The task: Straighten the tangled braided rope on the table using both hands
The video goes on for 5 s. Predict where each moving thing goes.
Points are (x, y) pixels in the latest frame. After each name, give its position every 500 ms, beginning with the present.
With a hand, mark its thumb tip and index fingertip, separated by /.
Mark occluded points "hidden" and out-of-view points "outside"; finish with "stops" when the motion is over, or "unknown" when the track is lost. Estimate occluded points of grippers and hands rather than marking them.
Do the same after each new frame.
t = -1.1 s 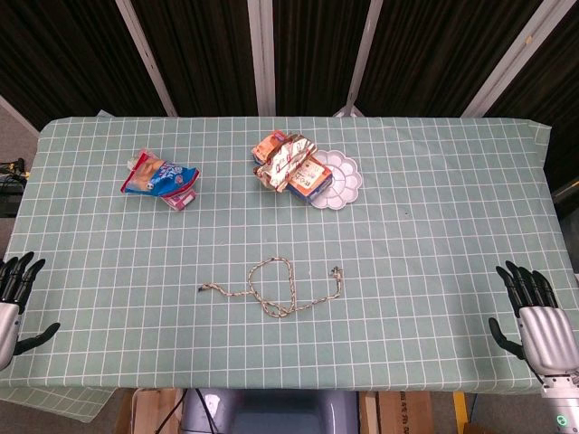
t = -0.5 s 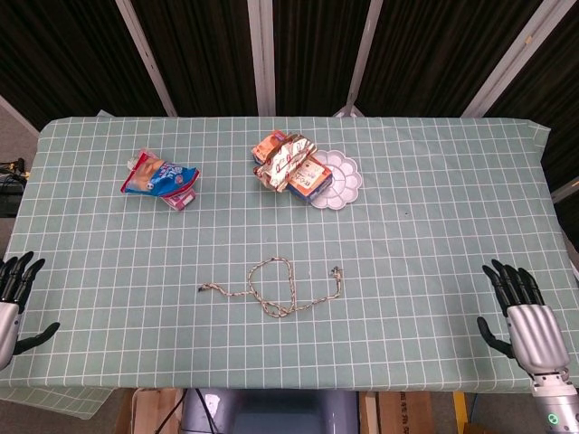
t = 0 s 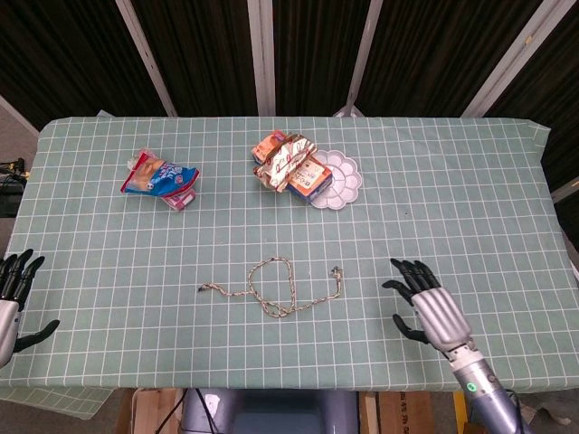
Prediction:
left hand: (59, 322)/(43, 258) (60, 320)/(44, 257) (60, 319)/(44, 255) (60, 318)/(44, 254) (60, 317)/(44, 253) (64, 318)/(50, 254) (124, 309)/(122, 265) (191, 298)/(198, 279) (216, 293)/(220, 281) stops
right hand: (394, 316)/(383, 286) (350, 311)/(343, 296) (338, 304)/(334, 294) (334, 302)/(331, 294) (336, 302)/(333, 295) (335, 306)/(334, 299) (340, 304)/(340, 298) (349, 302)/(348, 296) (355, 299)/(355, 292) (358, 296)/(358, 291) (359, 296)/(359, 290)

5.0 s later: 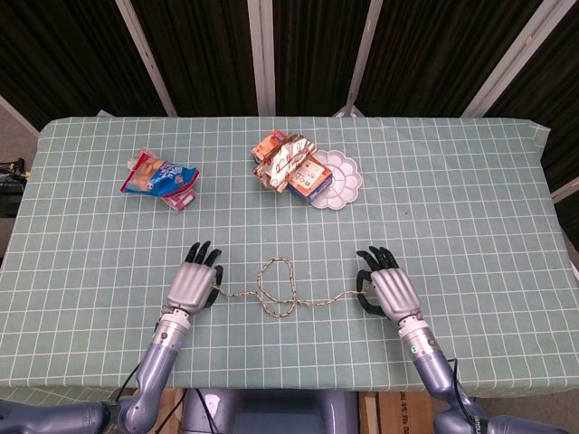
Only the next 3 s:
braided rope: (286, 290) (288, 289) (288, 283) (280, 282) (282, 280) (281, 285) (276, 283)
left hand: (217, 289)/(218, 283) (212, 288)/(212, 283) (174, 276)/(174, 271) (111, 278)/(111, 272) (113, 285)/(113, 279) (122, 291)/(123, 277) (121, 297)/(125, 269)
right hand: (359, 296)/(359, 290) (368, 292)/(368, 287) (401, 281)/(401, 276) (444, 278)/(445, 273) (451, 283)/(452, 278) (449, 289)/(450, 269) (450, 293)/(451, 250)

